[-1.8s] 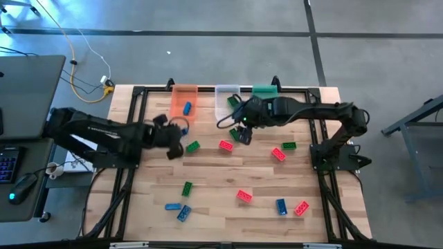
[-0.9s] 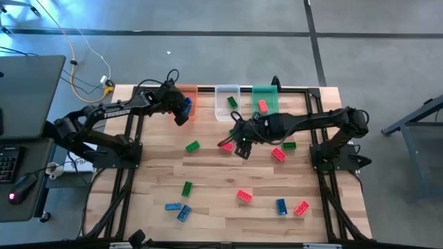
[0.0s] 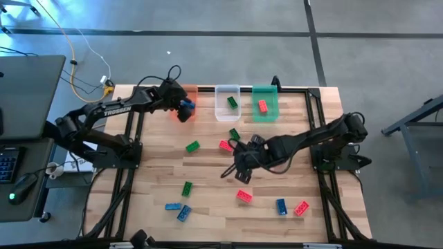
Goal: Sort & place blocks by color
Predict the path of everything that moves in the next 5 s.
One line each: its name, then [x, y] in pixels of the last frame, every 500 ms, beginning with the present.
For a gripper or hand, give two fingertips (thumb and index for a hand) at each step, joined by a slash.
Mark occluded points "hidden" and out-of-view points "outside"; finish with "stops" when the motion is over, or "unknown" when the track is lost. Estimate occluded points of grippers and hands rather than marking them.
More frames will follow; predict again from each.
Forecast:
robot's left gripper: [183, 99]/[189, 107] [180, 104]/[185, 112] [181, 105]/[186, 113] [181, 106]/[186, 114] [181, 106]/[186, 114] [181, 106]/[186, 114] [181, 106]/[186, 114] [180, 108]/[184, 116] stops
robot's right gripper: [237, 166]/[242, 155] [239, 188]/[242, 176] [244, 201]/[246, 189] [243, 199]/[246, 188] [244, 199]/[246, 188] [245, 195]/[246, 192] [238, 173]/[238, 170] [235, 142]/[235, 139] [251, 119]/[252, 116] [263, 107]/[265, 105] [267, 98]/[269, 96]

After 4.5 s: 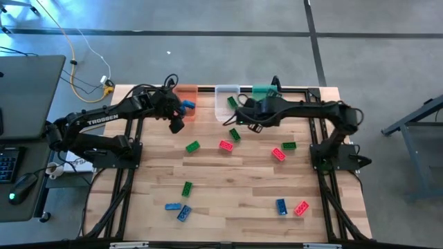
red block: hidden hidden [267, 90] [267, 96] [267, 101] stops
narrow blue block: [173, 207] [173, 207] [173, 207] [173, 207] [173, 207] [173, 207] [173, 207] [173, 207] [173, 207] [174, 204] [174, 184]
robot's left gripper: [178, 109]/[183, 117] [178, 109]/[183, 117] [182, 115]/[186, 123] [185, 124]/[189, 132] [185, 139]/[187, 149] [180, 163]/[180, 173] [172, 178]/[172, 189] [173, 195]/[173, 206] [172, 201]/[173, 212] [172, 201]/[172, 206] [172, 186]/[172, 189]
robot's right gripper: [263, 107]/[265, 105] [267, 98]/[269, 96] [265, 91]/[268, 90] [266, 98]/[269, 97] [264, 99]/[270, 96] [255, 94]/[261, 89] [254, 88]/[260, 83] [254, 87]/[260, 82] [253, 87]/[259, 82] [253, 89]/[259, 84] [250, 100]/[255, 94]

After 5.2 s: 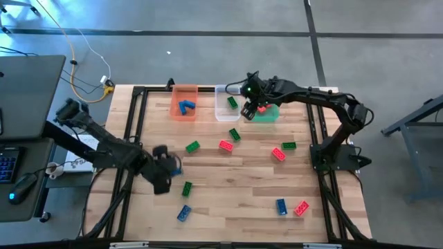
narrow blue block: [174, 172] [180, 133] [183, 117] [184, 109] [185, 111] stops
robot's left gripper: [174, 170]/[174, 173] [178, 131]/[179, 135] [180, 111]/[181, 114] [181, 107]/[183, 109] [180, 105]/[184, 112] [183, 108]/[187, 116] [186, 111]/[189, 119] stops
robot's right gripper: [246, 106]/[251, 99] [240, 121]/[245, 114] [244, 143]/[249, 136] [253, 152]/[258, 146] [261, 150]/[267, 143] [279, 143]/[285, 136] [288, 143]/[292, 136] [288, 148]/[291, 138] [290, 149]/[292, 138] [291, 150]/[293, 140] [288, 149]/[290, 140]

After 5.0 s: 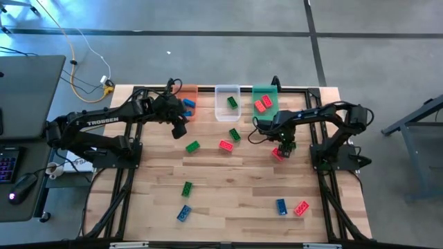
green block: [289, 146] [290, 145] [287, 136] [252, 116] [233, 103] hidden hidden hidden hidden [228, 113] [228, 113]
robot's left gripper: [185, 113]/[188, 121] [185, 113]/[188, 121] [185, 113]/[188, 121] [185, 113]/[189, 121] [185, 113]/[189, 121] [185, 113]/[189, 121] [185, 113]/[189, 121] [184, 114]/[188, 122] [186, 130]/[190, 137] [185, 150]/[190, 156] [181, 168]/[186, 174]
robot's right gripper: [288, 149]/[290, 140] [288, 147]/[289, 143] [285, 139]/[286, 135] [244, 119]/[246, 115] [225, 99]/[228, 95] [224, 106]/[227, 103] [223, 107]/[230, 100] [221, 114]/[227, 104] [226, 105]/[233, 94] [234, 95]/[241, 84] [238, 93]/[245, 82]

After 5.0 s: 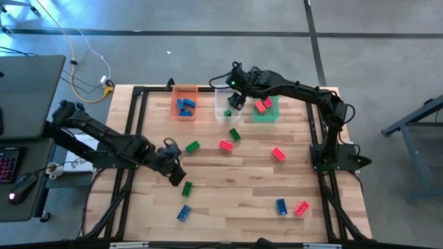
passer-by's hand: outside outside outside [436, 211]/[433, 219] [397, 127]/[391, 136] [368, 64]/[365, 73] [340, 32]/[339, 40] [325, 15]/[325, 23] outside outside outside
robot's left gripper: [181, 168]/[186, 174] [185, 193]/[190, 199] [189, 202]/[192, 208] [190, 203]/[192, 208] [190, 194]/[192, 200] [180, 193]/[185, 199] [181, 198]/[186, 204] [177, 200]/[183, 208] [182, 207]/[189, 216] [181, 207]/[188, 215] [181, 206]/[184, 211]

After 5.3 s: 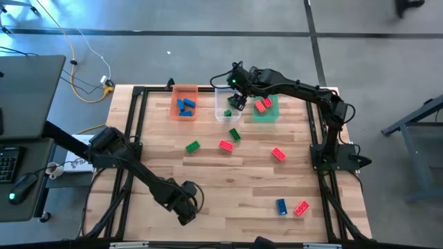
robot's left gripper: [181, 201]/[184, 205] [183, 158]/[186, 162] [184, 112]/[187, 116] [187, 100]/[189, 103] [185, 101]/[188, 104] [184, 98]/[189, 105] [182, 100]/[187, 107] [181, 108]/[185, 117] [173, 120]/[177, 129] stops
robot's right gripper: [238, 95]/[244, 84] [242, 94]/[248, 83] [246, 98]/[252, 86] [256, 115]/[262, 104] [248, 126]/[254, 116] [238, 130]/[246, 121] [236, 133]/[245, 124] [235, 133]/[243, 124] [232, 136]/[240, 128] [232, 134]/[240, 127] [232, 137]/[239, 130]

